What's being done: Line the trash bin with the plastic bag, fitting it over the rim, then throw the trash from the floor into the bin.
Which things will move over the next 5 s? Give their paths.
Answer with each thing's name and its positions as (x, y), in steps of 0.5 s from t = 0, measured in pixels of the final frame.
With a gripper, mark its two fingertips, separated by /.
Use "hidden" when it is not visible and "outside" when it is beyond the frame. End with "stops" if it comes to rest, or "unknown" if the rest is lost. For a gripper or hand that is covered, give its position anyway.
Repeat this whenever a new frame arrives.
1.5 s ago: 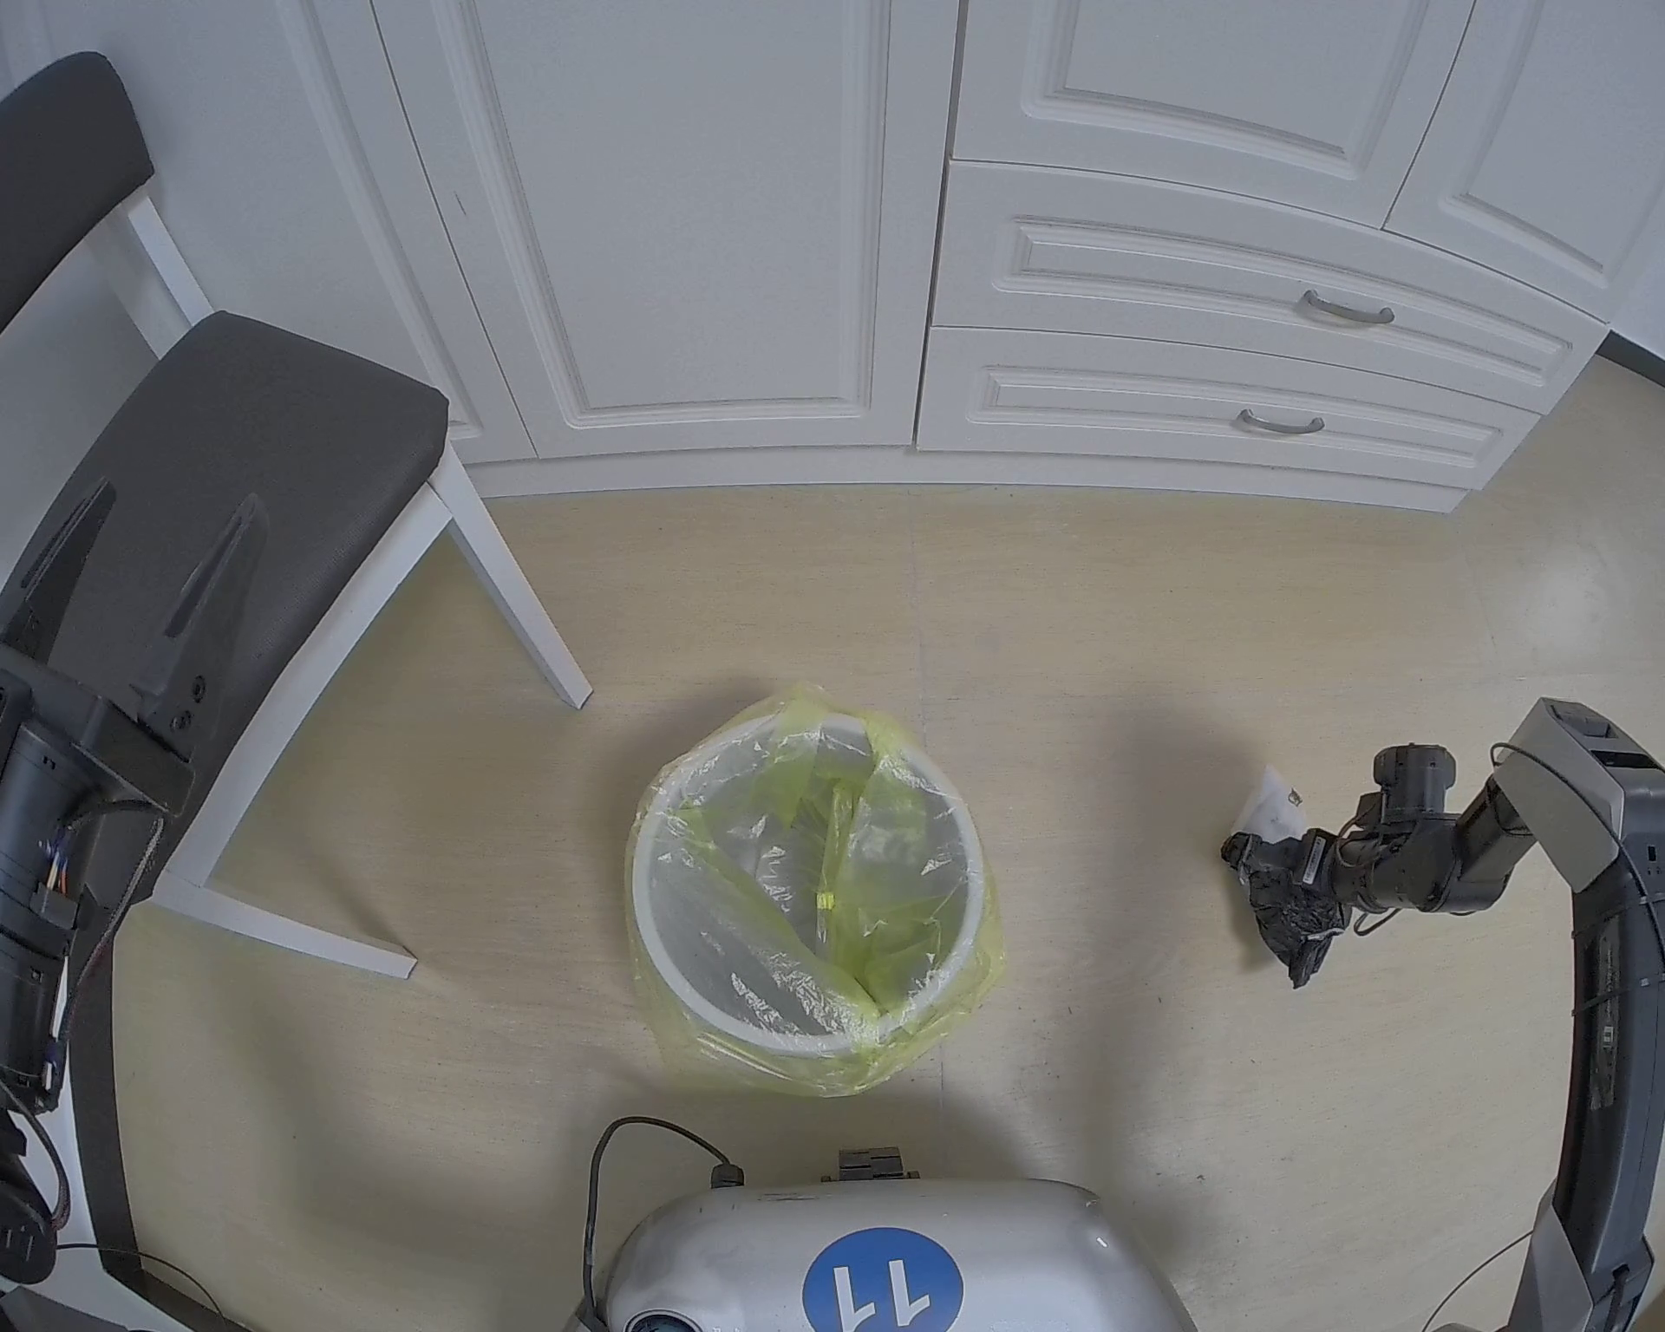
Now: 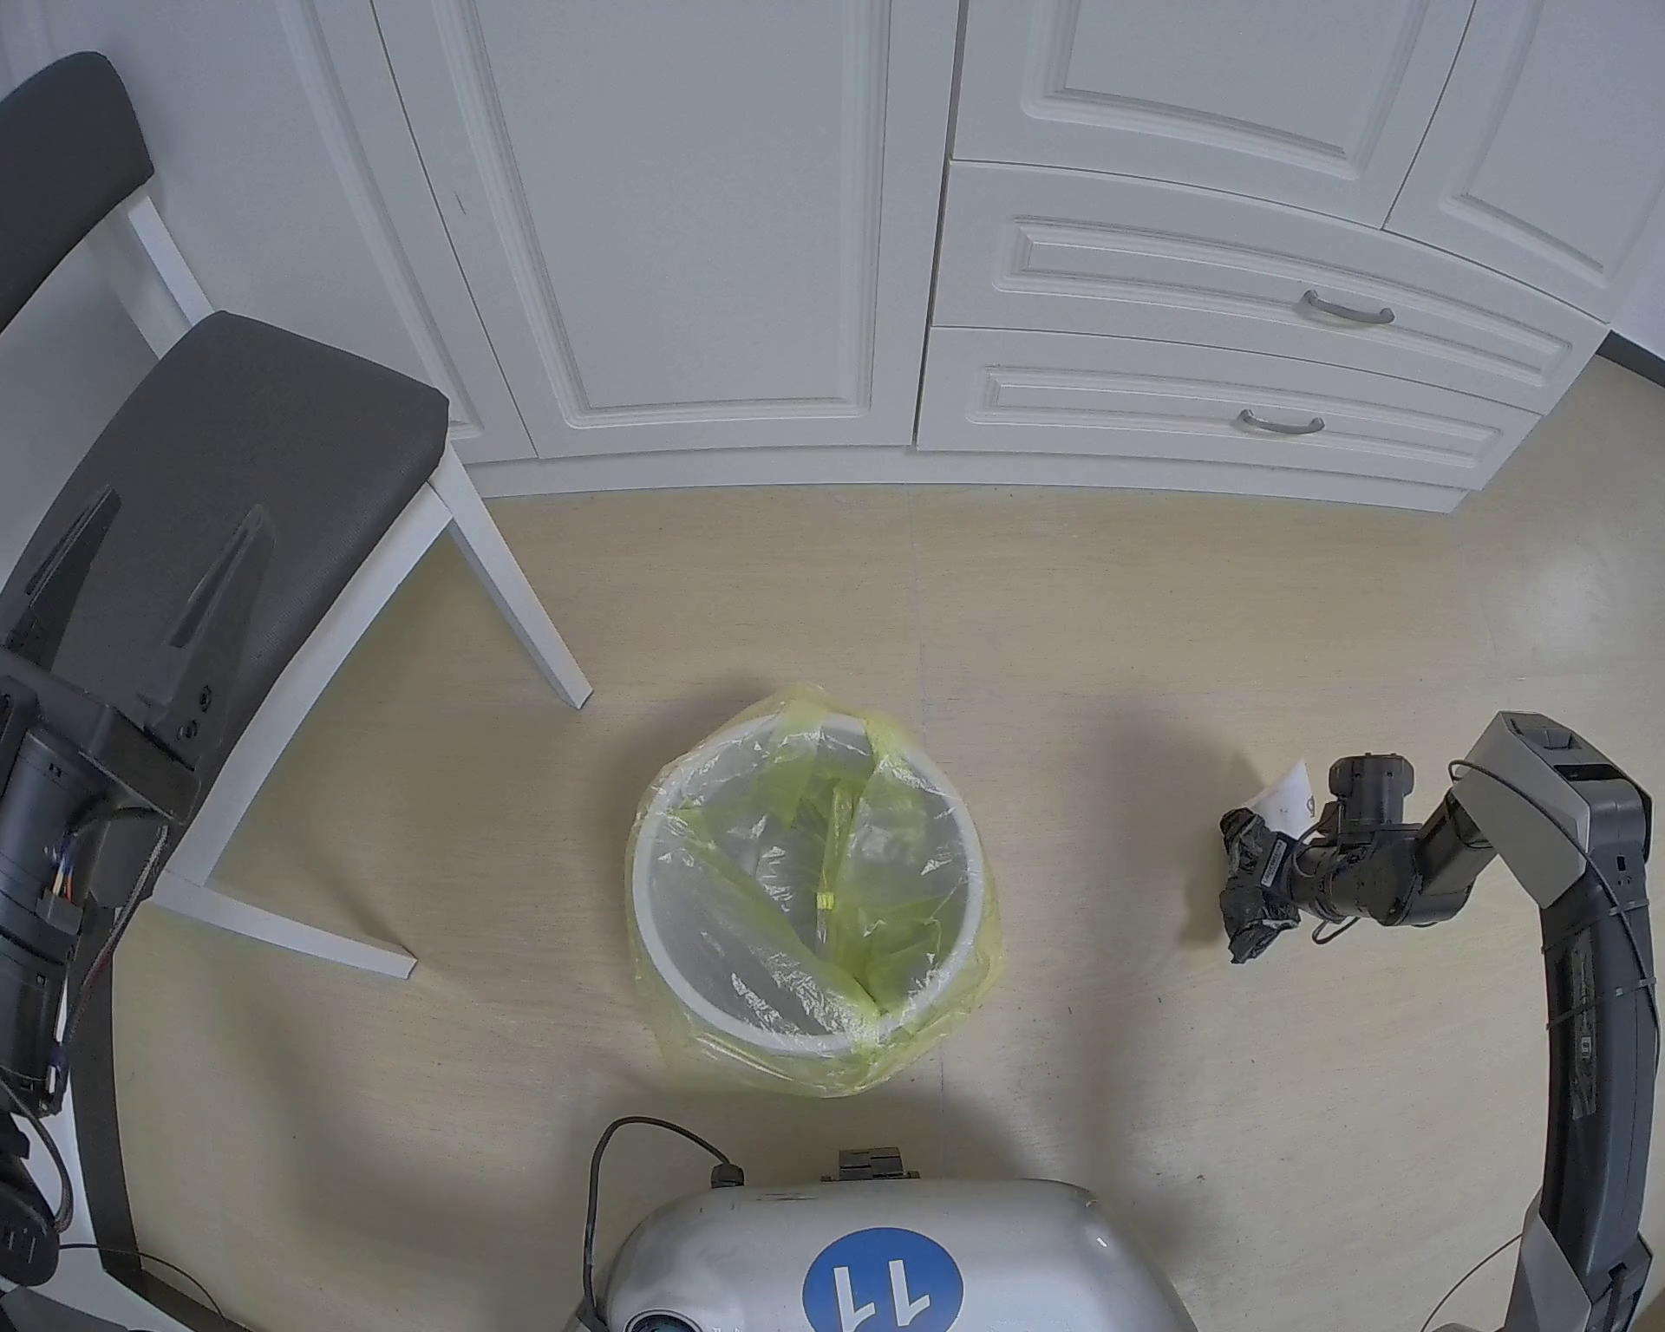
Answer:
crumpled black bag with white wrapper: (1267, 864) (1264, 864) (1263, 864) (1275, 848) (1295, 770) (1309, 756) (1351, 780) (1317, 648) (1282, 516) (1147, 483) (859, 596)
robot's left gripper: (114, 504)/(257, 527) (119, 509)/(263, 534) (118, 510)/(262, 535) (114, 508)/(258, 531) (111, 505)/(254, 528) (129, 528)/(276, 559) (227, 618)/(383, 669) (235, 632)/(391, 685) (196, 632)/(337, 661) (224, 712)/(362, 767) (304, 822)/(434, 880)
robot's right gripper: (1264, 876)/(1269, 879) (1276, 871)/(1280, 874) (1260, 876)/(1265, 878) (1276, 869)/(1281, 869) (1300, 784)/(1306, 783) (1304, 768)/(1310, 766) (1376, 841)/(1382, 836) (1438, 779)/(1445, 771) (1407, 593)/(1412, 581) (1178, 489)/(1178, 476) (909, 571)/(906, 560)

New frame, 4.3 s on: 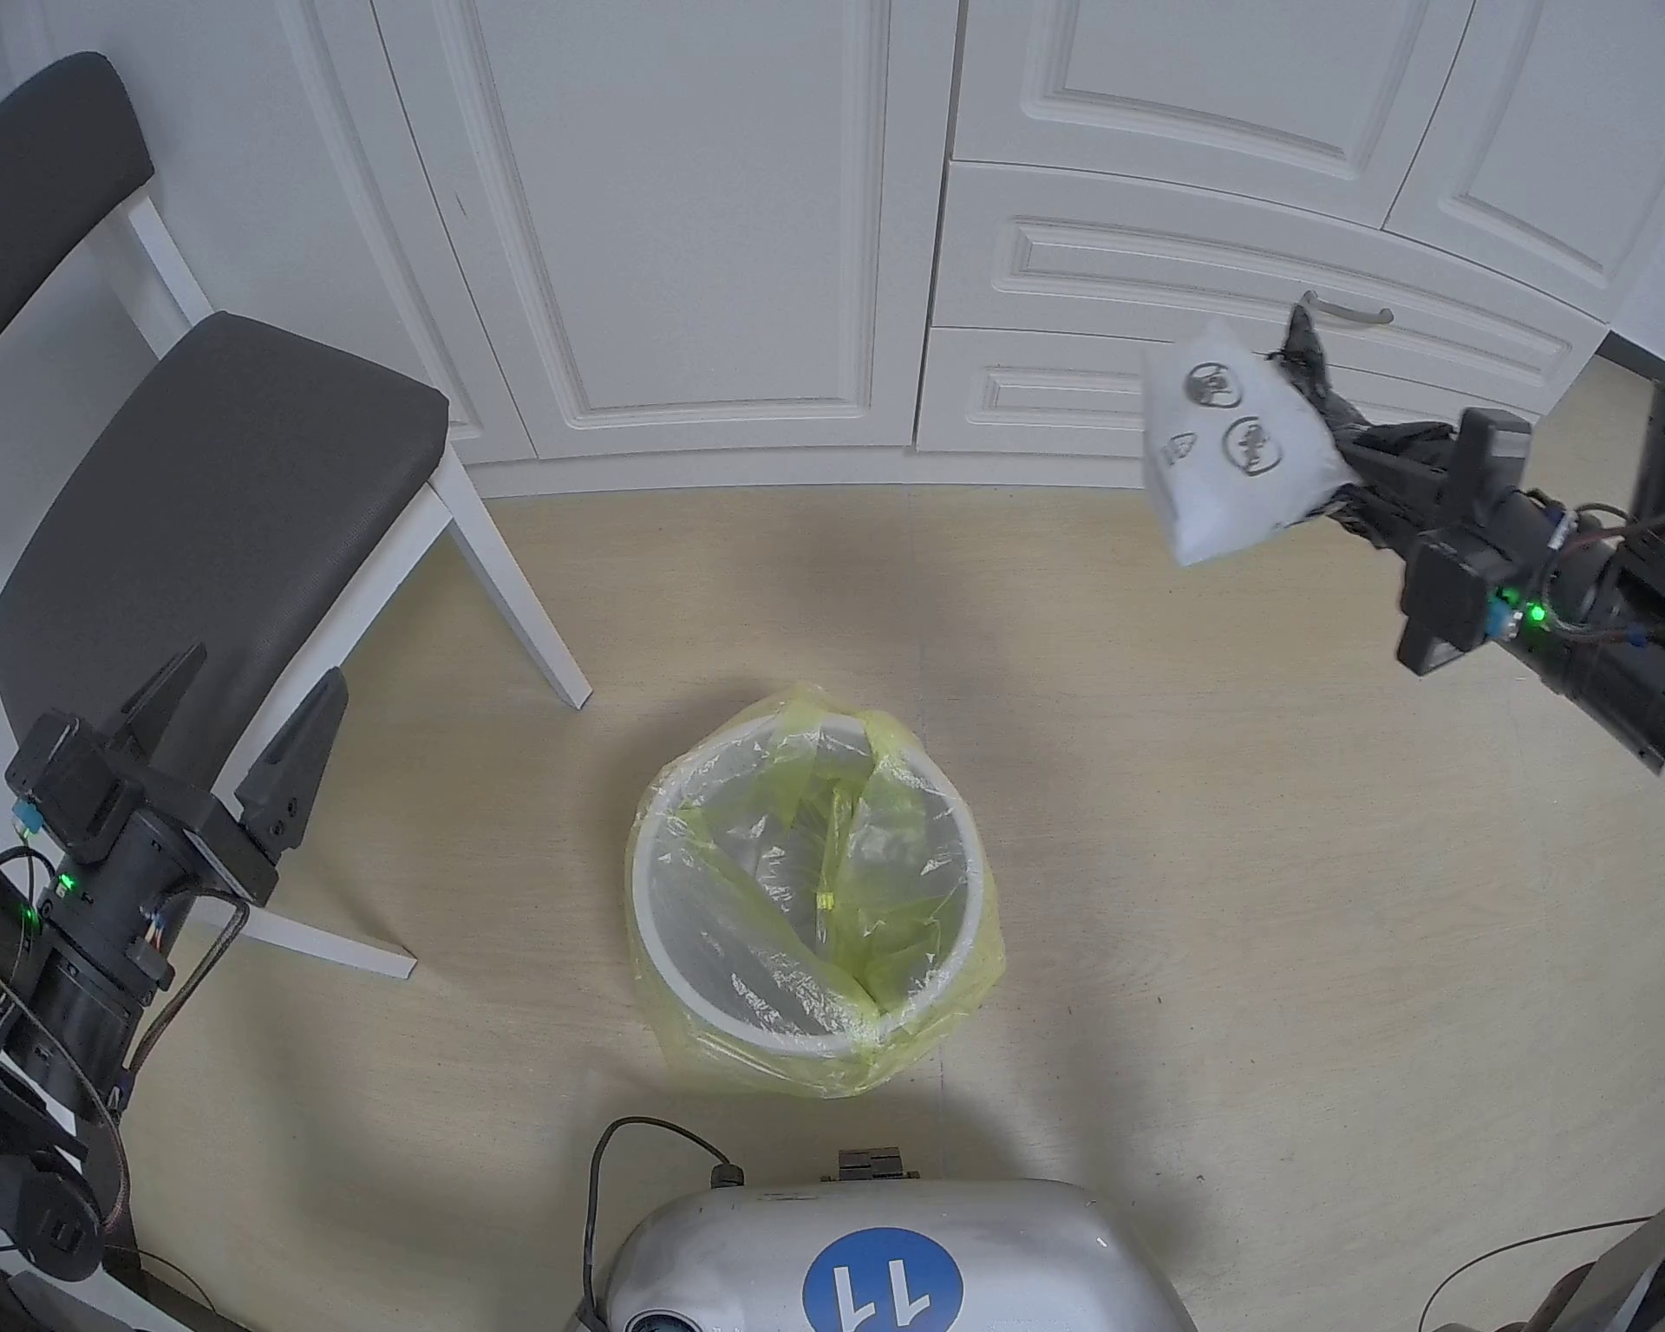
crumpled black bag with white wrapper: (1262, 437) (974, 551) (774, 657) (737, 770) (755, 865) (760, 890) (721, 916) (722, 901) (772, 866) (797, 852) (817, 831)
robot's left gripper: (202, 655)/(335, 685) (263, 784)/(395, 839) (327, 835)/(457, 895) (323, 820)/(454, 879) (321, 809)/(451, 865) stops
robot's right gripper: (1321, 467)/(1323, 454) (990, 505)/(989, 493) (848, 661)/(845, 649) (817, 788)/(816, 777) (837, 877)/(836, 867) (871, 890)/(870, 880) (804, 930)/(804, 920) (789, 931)/(790, 921) (861, 883)/(862, 873) (883, 873)/(884, 863) (881, 861)/(881, 852)

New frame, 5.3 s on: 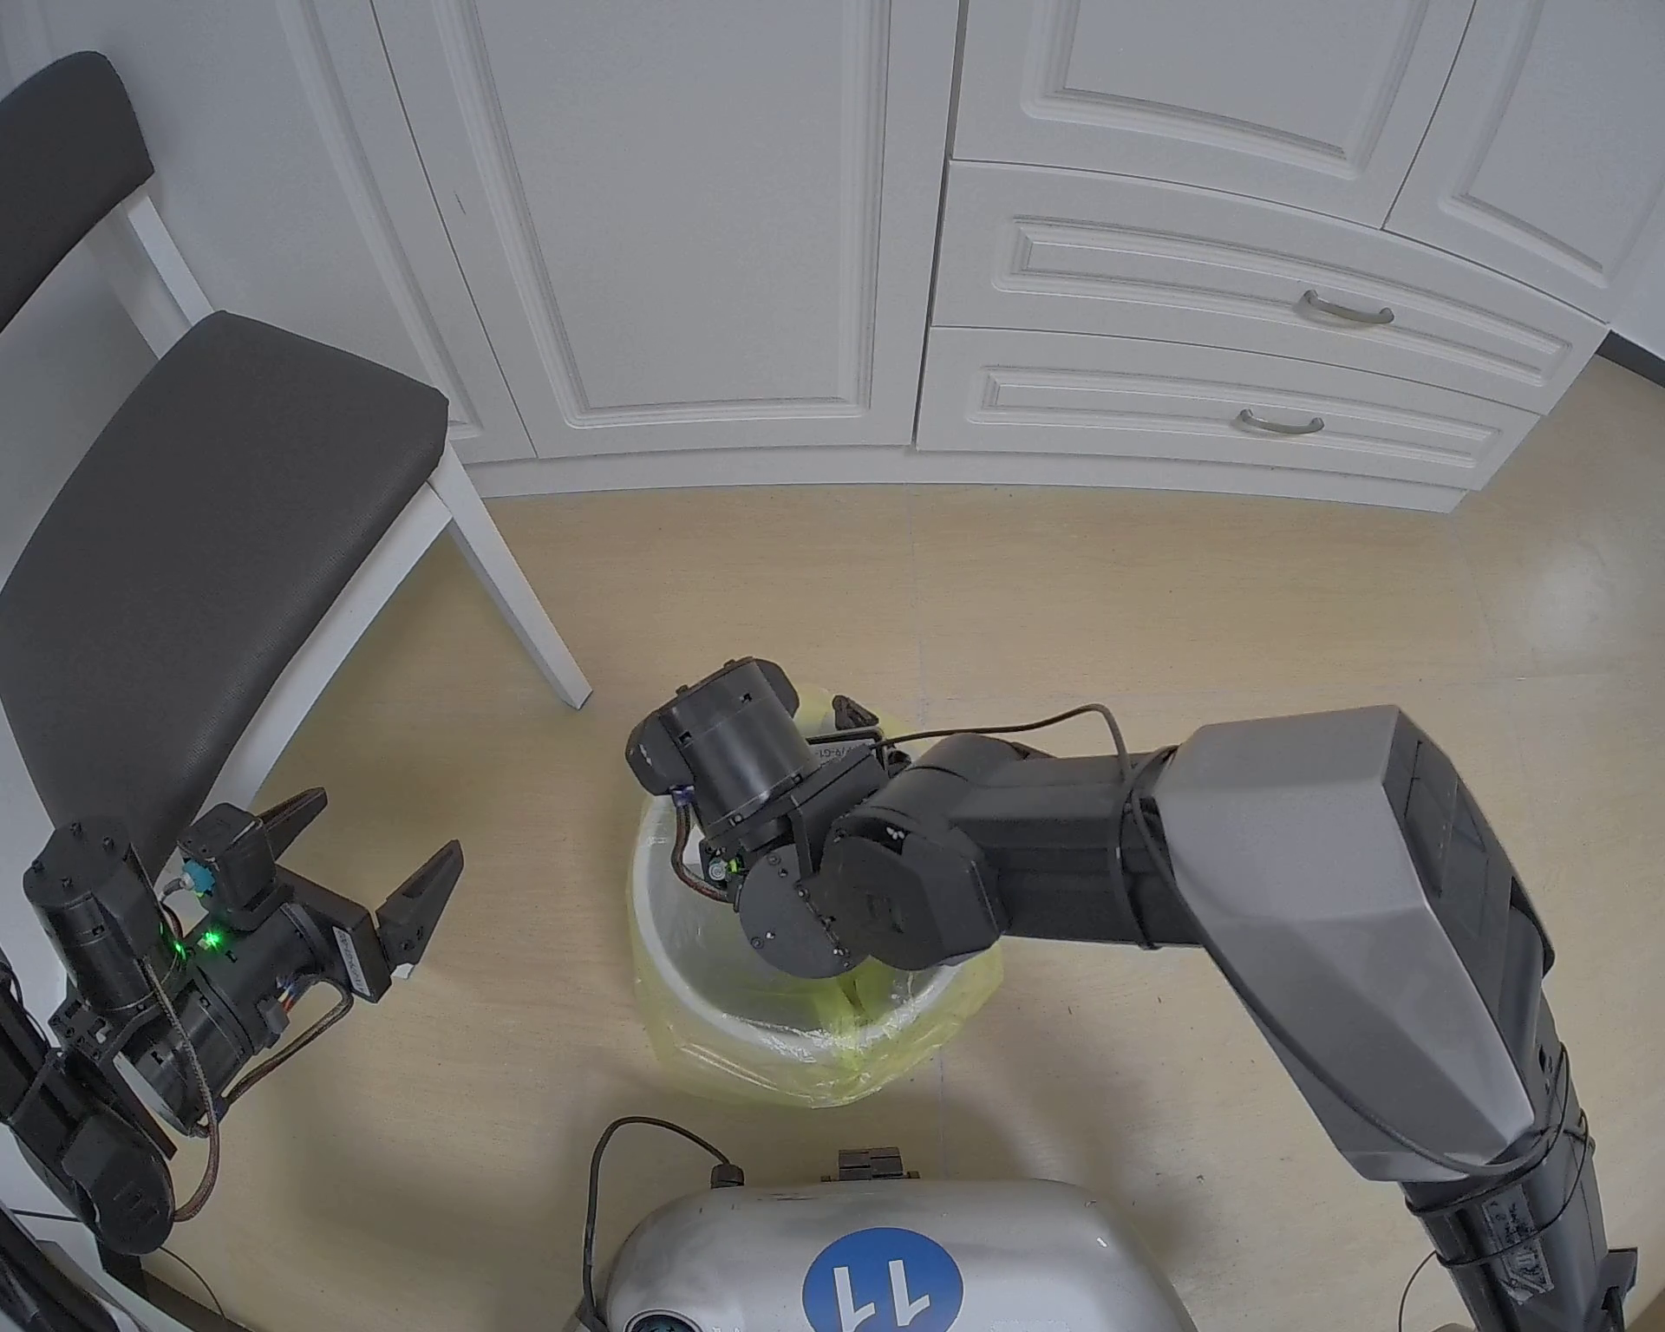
crumpled black bag with white wrapper: (832, 814) (843, 819) (866, 801) (866, 804) (817, 848) (799, 879) stops
robot's left gripper: (326, 802)/(455, 854) (323, 799)/(452, 850) (319, 797)/(448, 848) (318, 797)/(447, 847) (318, 797)/(447, 847) (317, 797)/(446, 847) (291, 780)/(416, 815) (260, 748)/(384, 776) (248, 736)/(373, 764) (252, 751)/(377, 782) (254, 761)/(381, 798)
robot's right gripper: (861, 806)/(860, 796) (838, 816)/(834, 807) (858, 796)/(853, 787) (864, 798)/(859, 789) (916, 864)/(847, 730) (920, 865)/(848, 723) (904, 814)/(867, 648) (983, 666)/(1043, 486) (1289, 612)/(1390, 499) (1505, 678)/(1598, 639) (1596, 719)/outside

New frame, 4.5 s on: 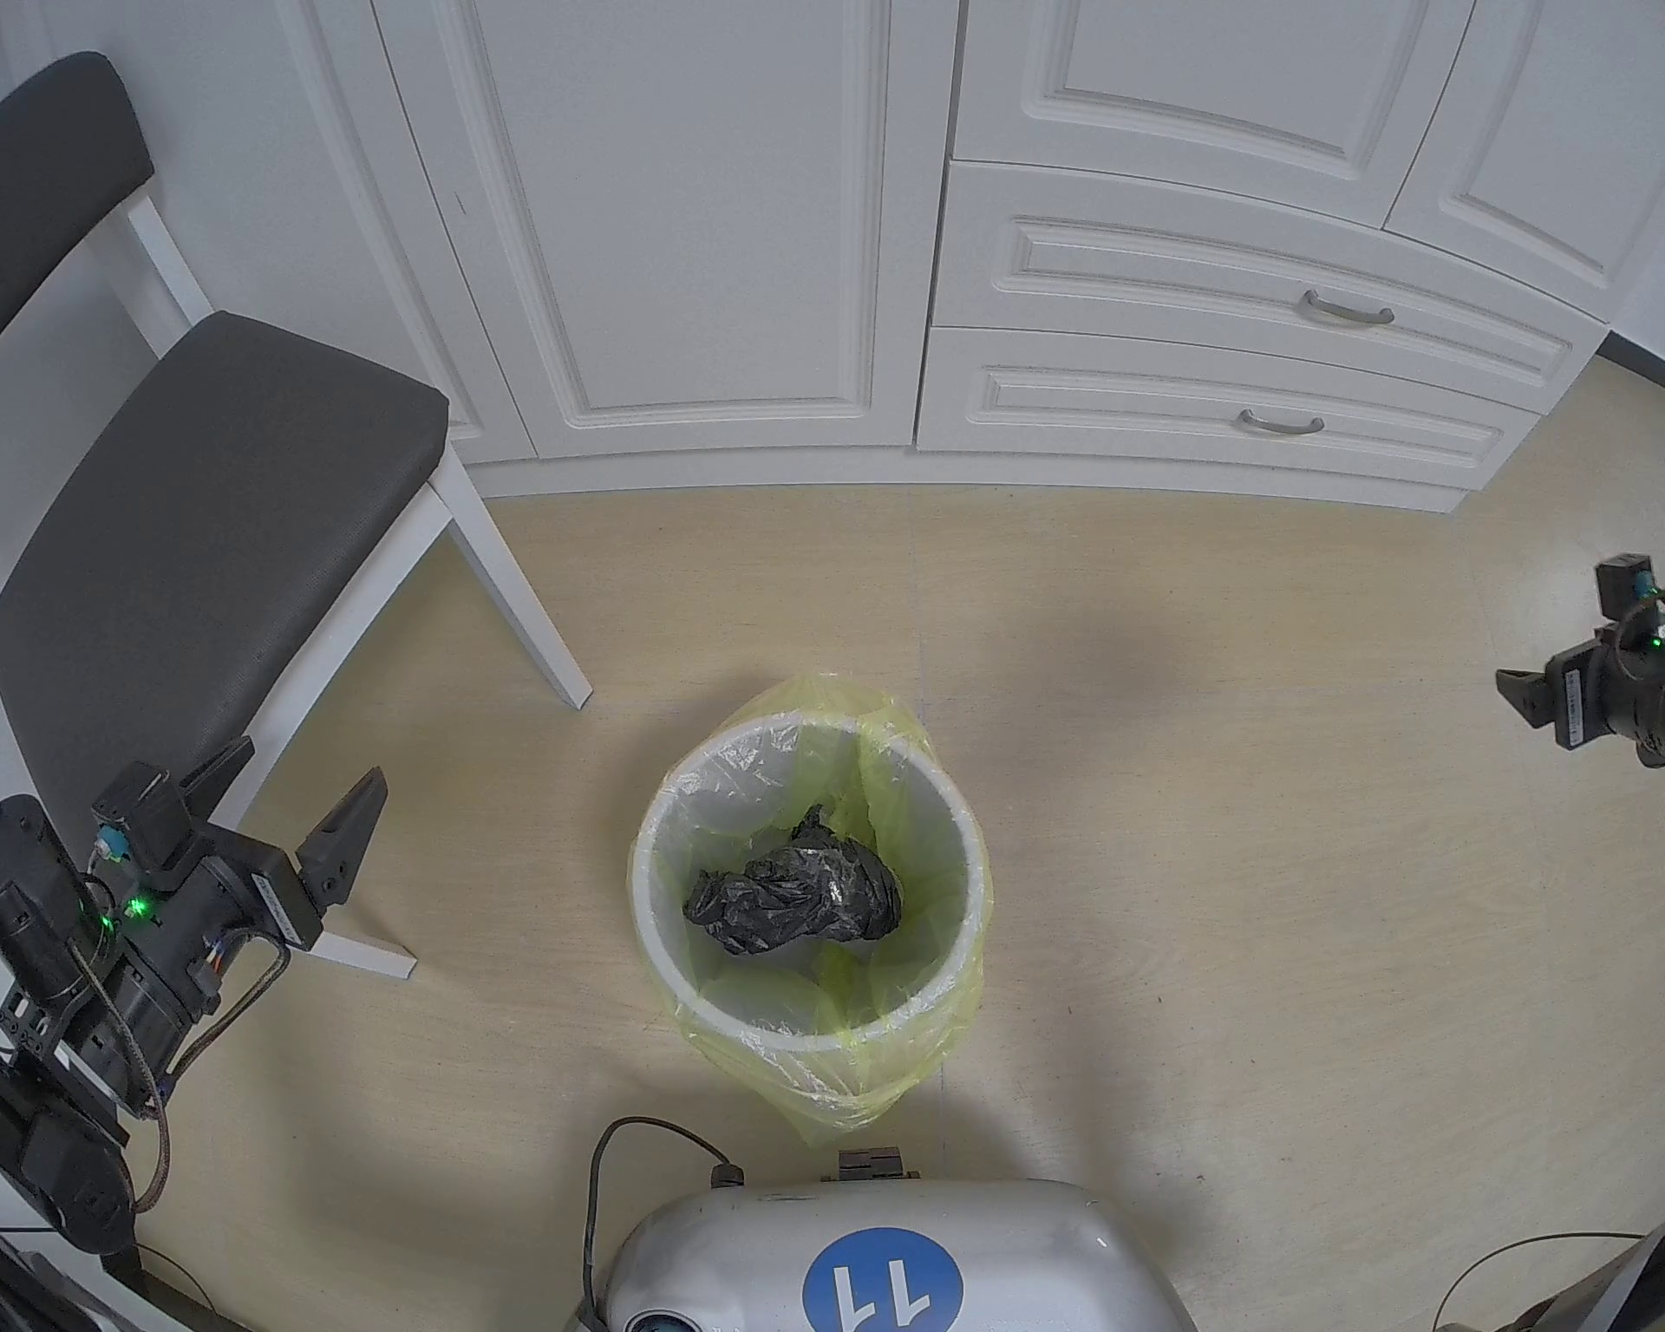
robot's left gripper: (252, 751)/(377, 782) (254, 761)/(381, 798) (223, 745)/(354, 791) (138, 677)/(268, 731) outside/(102, 717) outside outside outside outside/(0, 1036) outside/(37, 1046) (55, 1082)/(166, 1136)
robot's right gripper: (1505, 678)/(1598, 639) (1596, 719)/outside (1469, 718)/(1544, 756) (1458, 767)/(1546, 764) (1592, 818)/outside outside outside outside outside outside (1656, 1029)/outside

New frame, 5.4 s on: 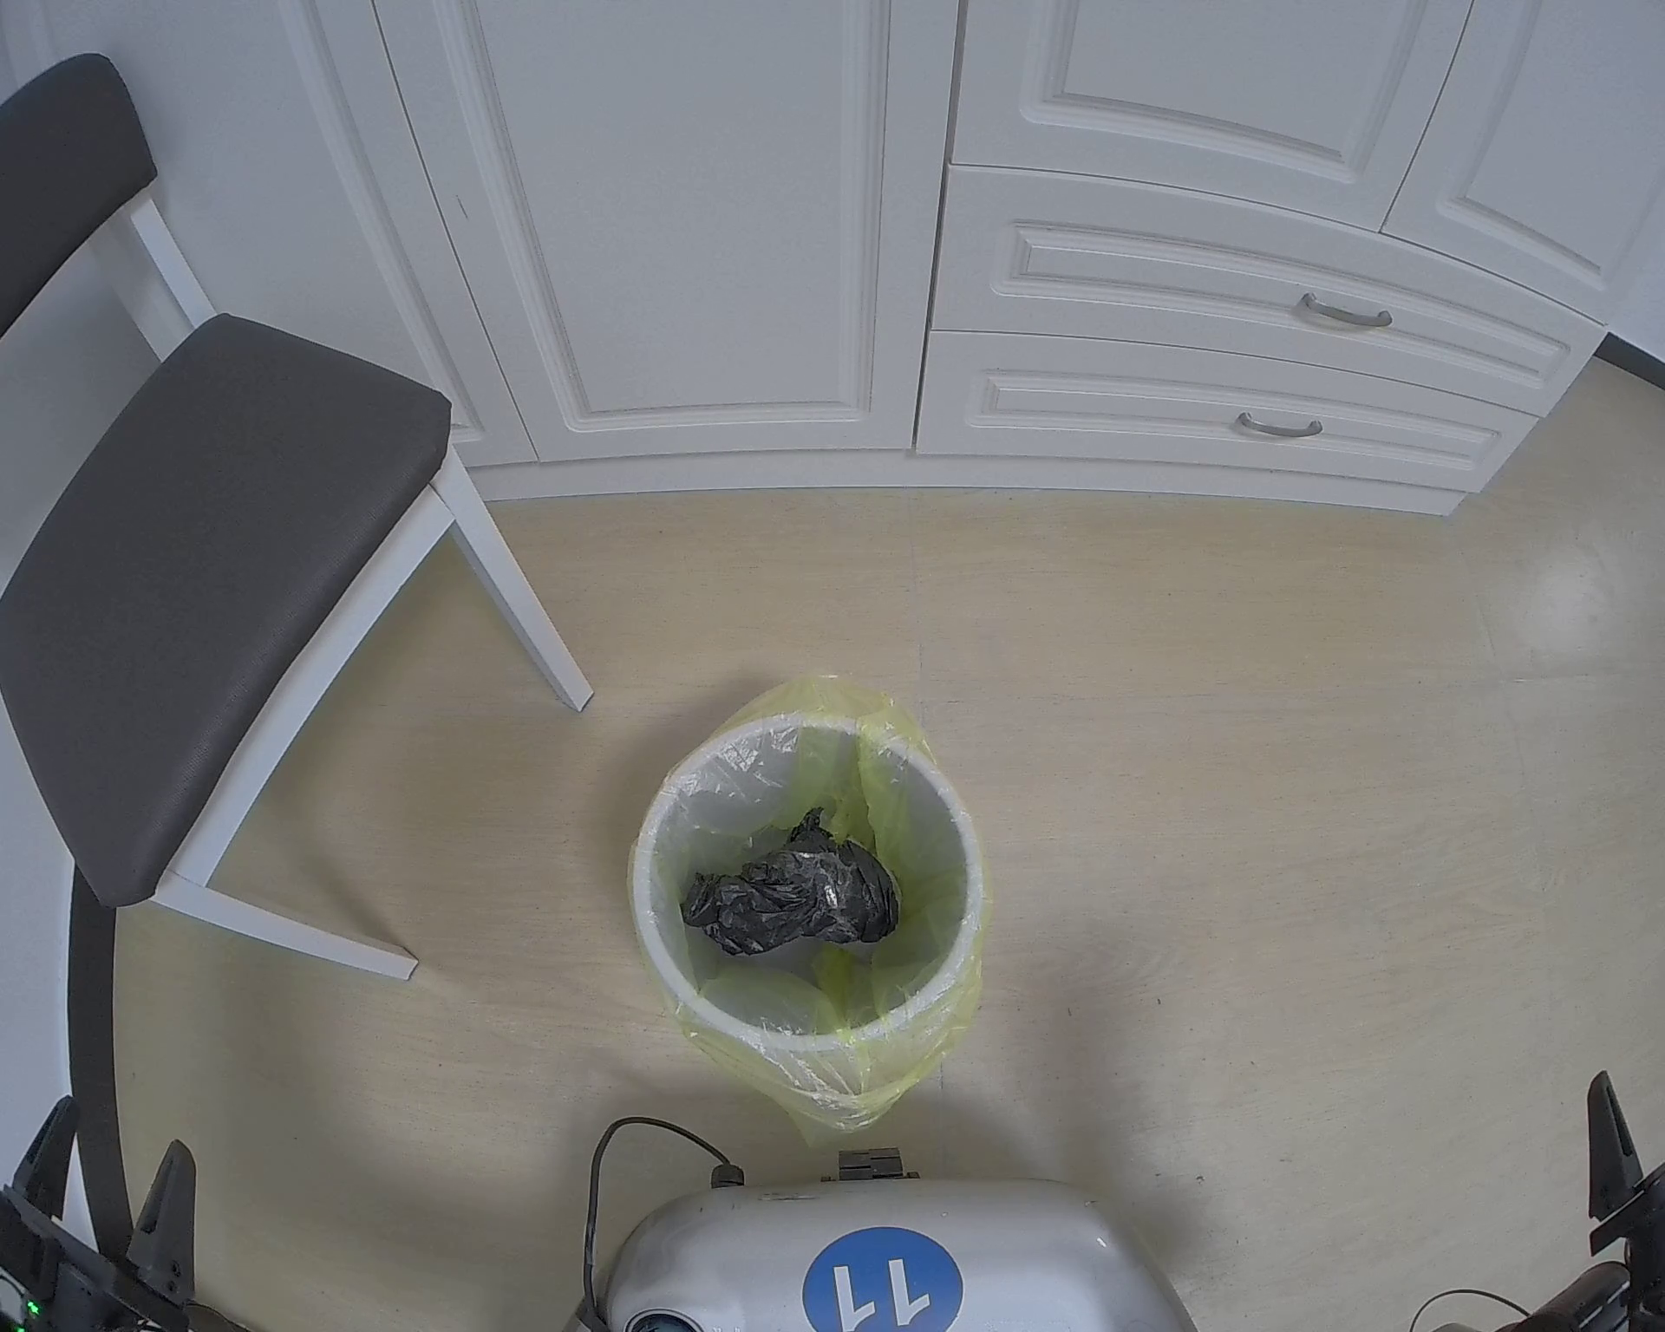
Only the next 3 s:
robot's left gripper: (77, 1109)/(183, 1152) (80, 1111)/(183, 1151) (107, 1118)/(213, 1179) (99, 1115)/(216, 1181) (117, 1131)/(238, 1216) (78, 1121)/(198, 1184) (78, 1121)/(197, 1184)
robot's right gripper: (1603, 1078)/outside (1579, 1101)/(1659, 1056) (1563, 1120)/(1646, 1059) (1553, 1129)/(1642, 1075) stops

